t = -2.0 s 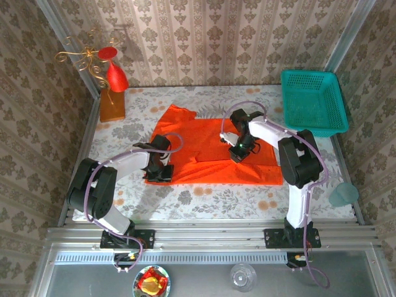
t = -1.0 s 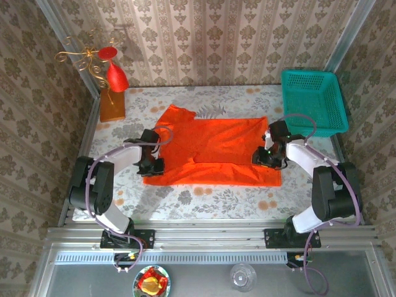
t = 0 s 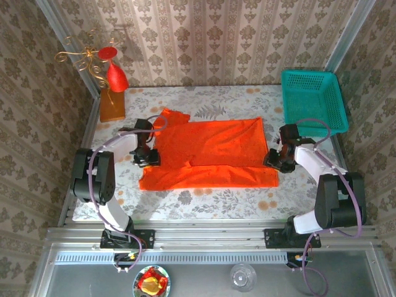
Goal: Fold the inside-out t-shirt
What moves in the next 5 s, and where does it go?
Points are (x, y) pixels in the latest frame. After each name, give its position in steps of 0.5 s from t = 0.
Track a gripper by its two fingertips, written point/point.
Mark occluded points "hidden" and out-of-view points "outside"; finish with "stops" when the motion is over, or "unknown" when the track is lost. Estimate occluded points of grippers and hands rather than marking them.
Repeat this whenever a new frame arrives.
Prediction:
robot's left gripper: (150, 166)/(157, 165) (149, 168)/(156, 167) (153, 167)/(153, 167) (146, 168)/(147, 168) (142, 170)/(147, 169) (146, 179)/(151, 178) (144, 190)/(149, 188) (144, 182)/(150, 179) (147, 159)/(154, 157) (149, 160)/(155, 158) (149, 152)/(155, 151)
robot's right gripper: (267, 165)/(275, 168) (273, 166)/(281, 169) (275, 169)/(278, 171) (275, 167)/(275, 167) (269, 166)/(274, 167) (250, 167)/(256, 171) (254, 175)/(261, 180) (256, 173)/(263, 178) (258, 137)/(264, 139) (259, 124)/(264, 124) (264, 126)/(264, 126)

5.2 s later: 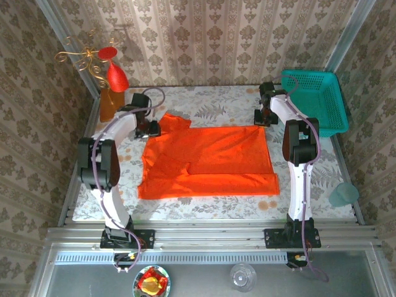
orange t-shirt: (205, 161) (205, 161) (205, 161) (204, 157) (200, 145) (200, 151) (200, 155) (201, 158) (202, 162) (202, 166) (202, 170)
robot's left gripper: (152, 135)/(158, 135) (159, 118)/(165, 118) (163, 116)/(168, 117) (164, 116)/(165, 116) (156, 91)/(156, 91) (149, 116)/(149, 116) (145, 135)/(145, 135) (144, 147)/(144, 147) (146, 134)/(150, 133) (157, 153)/(160, 152) (153, 168)/(156, 168)
robot's right gripper: (263, 126)/(263, 126) (262, 128)/(262, 128) (262, 127)/(262, 128) (262, 127)/(262, 127) (265, 115)/(265, 115) (265, 134)/(265, 134) (262, 154)/(262, 154) (267, 156)/(267, 156) (256, 155)/(262, 157) (244, 164)/(250, 165) (251, 156)/(258, 156)

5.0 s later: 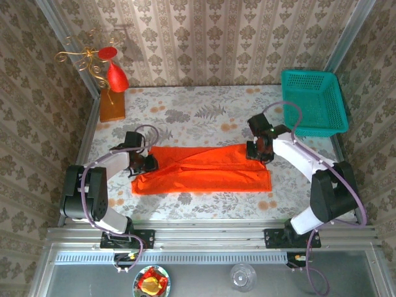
orange t-shirt: (202, 170) (201, 170) (200, 170) (200, 170) (200, 170) (204, 170) (212, 170) (217, 170) stops
robot's left gripper: (153, 168)/(156, 168) (151, 169)/(154, 168) (150, 169)/(153, 168) (150, 170)/(153, 169) (150, 170)/(153, 169) (149, 168)/(154, 167) (146, 158)/(151, 156) (154, 148)/(159, 146) (156, 145)/(160, 143) (157, 145)/(161, 142) (152, 150)/(157, 146)
robot's right gripper: (251, 156)/(257, 157) (251, 149)/(260, 148) (267, 148)/(276, 148) (254, 161)/(262, 161) (264, 158)/(272, 159) (243, 162)/(249, 164) (260, 164)/(266, 166) (236, 159)/(243, 160) (209, 164)/(215, 165) (192, 168)/(199, 168) (193, 168)/(200, 167)

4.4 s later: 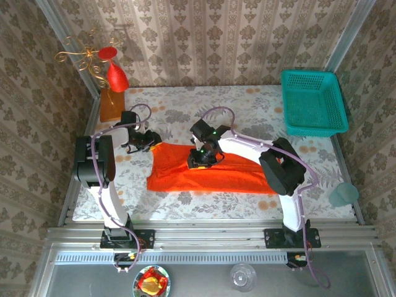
robot's left gripper: (157, 145)/(161, 142) (152, 144)/(158, 140) (157, 176)/(163, 173) (158, 177)/(163, 174) (162, 159)/(162, 158) (163, 145)/(164, 144) (165, 139)/(166, 138) (157, 166)/(162, 163) (153, 149)/(159, 146) (153, 166)/(158, 163) (152, 162)/(158, 160)
robot's right gripper: (192, 167)/(198, 167) (193, 168)/(200, 167) (194, 167)/(201, 167) (195, 164)/(202, 164) (195, 164)/(202, 164) (196, 163)/(203, 163) (198, 163)/(205, 163) (202, 159)/(209, 159) (187, 147)/(195, 147) (183, 154)/(191, 154) (182, 152)/(189, 151)

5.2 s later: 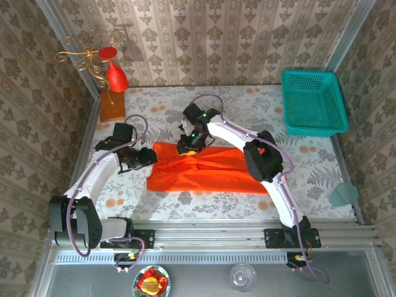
robot's left gripper: (149, 163)/(156, 160) (157, 162)/(160, 161) (161, 173)/(162, 172) (147, 154)/(151, 152) (159, 156)/(164, 154) (171, 167)/(176, 166) (165, 178)/(170, 176) (159, 186)/(164, 182) (163, 184)/(164, 183) (158, 176)/(158, 176) (155, 182)/(158, 181)
robot's right gripper: (180, 155)/(186, 154) (184, 156)/(192, 155) (184, 154)/(191, 154) (179, 165)/(186, 165) (187, 179)/(194, 178) (194, 165)/(202, 165) (191, 166)/(199, 167) (191, 174)/(191, 174) (191, 174)/(191, 174) (189, 174)/(189, 174) (189, 177)/(194, 178)

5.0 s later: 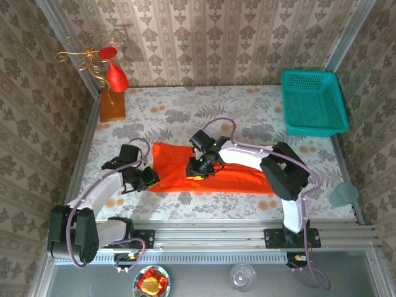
robot's left gripper: (155, 183)/(158, 181) (162, 165)/(163, 165) (160, 172)/(160, 172) (161, 147)/(161, 146) (162, 149)/(163, 148) (160, 142)/(160, 142) (169, 164)/(169, 164) stops
robot's right gripper: (189, 177)/(194, 178) (185, 158)/(191, 159) (191, 164)/(197, 166) (196, 145)/(202, 147) (207, 146)/(213, 148) (228, 143)/(234, 145) (269, 157)/(275, 159) (271, 162)/(276, 163) (270, 164)/(277, 165) (271, 161)/(274, 162) (273, 162)/(275, 163)

